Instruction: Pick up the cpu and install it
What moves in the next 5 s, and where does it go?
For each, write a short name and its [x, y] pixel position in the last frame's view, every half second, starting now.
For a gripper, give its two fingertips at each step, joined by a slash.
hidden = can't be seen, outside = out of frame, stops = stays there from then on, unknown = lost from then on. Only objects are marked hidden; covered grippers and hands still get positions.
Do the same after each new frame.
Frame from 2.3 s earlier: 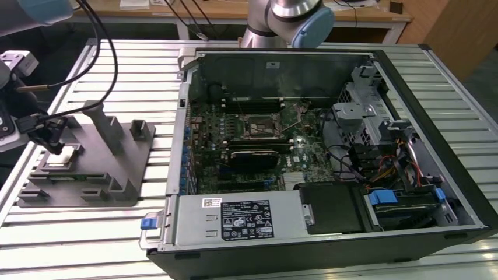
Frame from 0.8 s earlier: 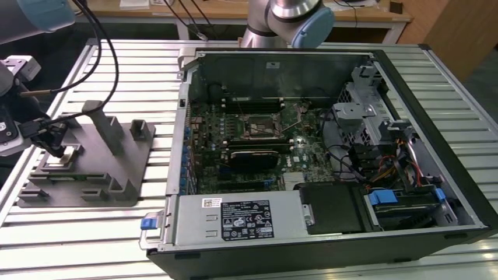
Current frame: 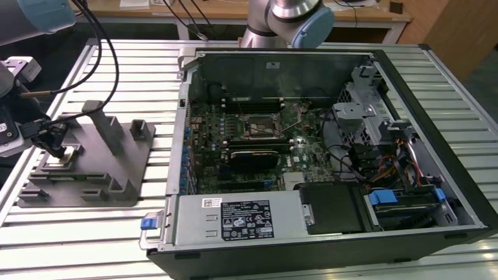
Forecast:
gripper: [61, 153]/[61, 153] [62, 153]/[60, 153] [68, 153]/[54, 153] [71, 153]/[50, 153] [72, 153]/[48, 152] stops

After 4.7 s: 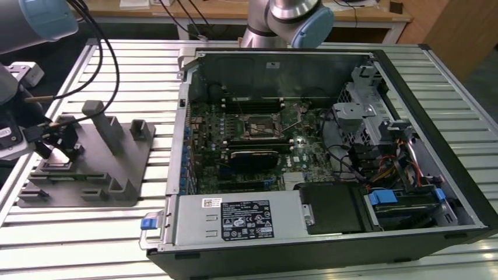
silver square CPU: [60, 156] [60, 156] [60, 156] [60, 156] [60, 156] [60, 156] [60, 156] [59, 155] [56, 153] [52, 150] [48, 147]
gripper: [74, 155]/[51, 155] [74, 156]/[51, 155] [75, 156]/[52, 156] [75, 156]/[52, 156] [75, 156]/[52, 156] [74, 157]/[53, 156] [74, 157]/[53, 156] [73, 156]/[52, 155] [71, 153]/[50, 153] [68, 150]/[47, 149] [66, 147]/[44, 147]

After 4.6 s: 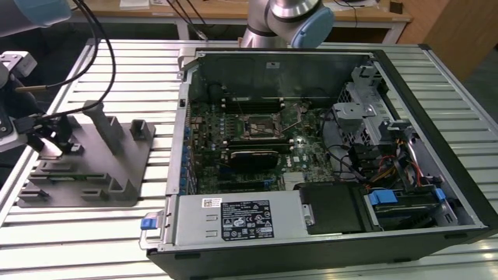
silver square CPU: [51, 149] [47, 146] [43, 142] [39, 138] [34, 133] [29, 129] [26, 125] hidden hidden hidden hidden
gripper: [68, 149]/[46, 149] [65, 146]/[43, 146] [62, 142]/[39, 142] [58, 138]/[35, 138] [54, 134]/[31, 133] [50, 129]/[26, 129] [45, 123]/[21, 123] [40, 117]/[14, 116] [33, 109]/[7, 109] [26, 101]/outside [14, 87]/outside

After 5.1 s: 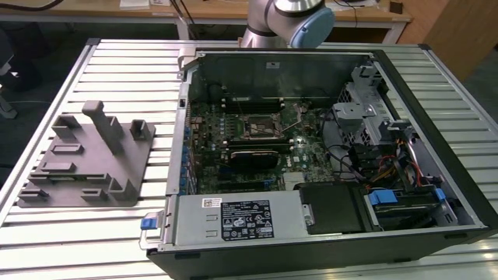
silver square CPU: hidden hidden hidden hidden hidden hidden [5, 74] [14, 74] [27, 74] [40, 73] [53, 73]
gripper: [13, 85]/outside [7, 78]/outside [4, 75]/outside [5, 75]/outside [10, 75]/outside [18, 75]/outside [28, 75]/outside [39, 75]/[9, 75] [51, 75]/[21, 75] [63, 75]/[34, 75] [76, 75]/[46, 74]

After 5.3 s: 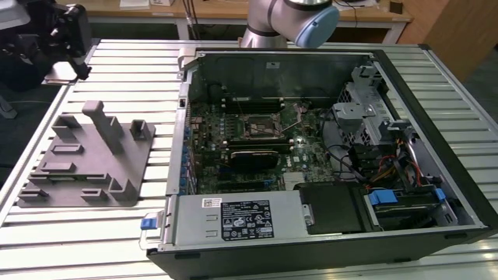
silver square CPU: [61, 73] [73, 73] [85, 73] [96, 72] [106, 73] [116, 73] [125, 73] [134, 73] [144, 74] [152, 74] [160, 75]
gripper: [83, 75]/[54, 74] [95, 75]/[66, 74] [106, 75]/[77, 74] [116, 75]/[87, 74] [124, 75]/[95, 74] [134, 75]/[105, 74] [144, 75]/[115, 74] [153, 75]/[124, 75] [162, 75]/[133, 75] [170, 76]/[141, 75] [177, 77]/[148, 76]

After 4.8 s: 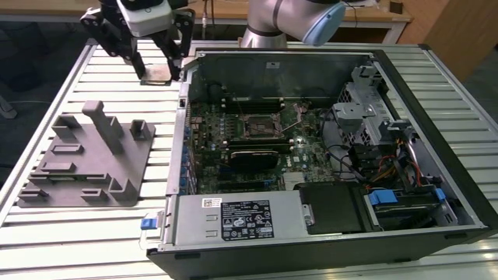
silver square CPU: [156, 75] [164, 76] [172, 77] [181, 78] [186, 79] [193, 81] [199, 82] [205, 84] [210, 85] [216, 87] [221, 88]
gripper: [174, 76]/[145, 76] [181, 77]/[153, 77] [190, 79]/[162, 78] [197, 80]/[169, 80] [202, 82]/[174, 81] [208, 83]/[181, 83] [215, 85]/[188, 85] [220, 87]/[194, 86] [226, 89]/[200, 88] [232, 91]/[206, 90] [236, 92]/[211, 91]

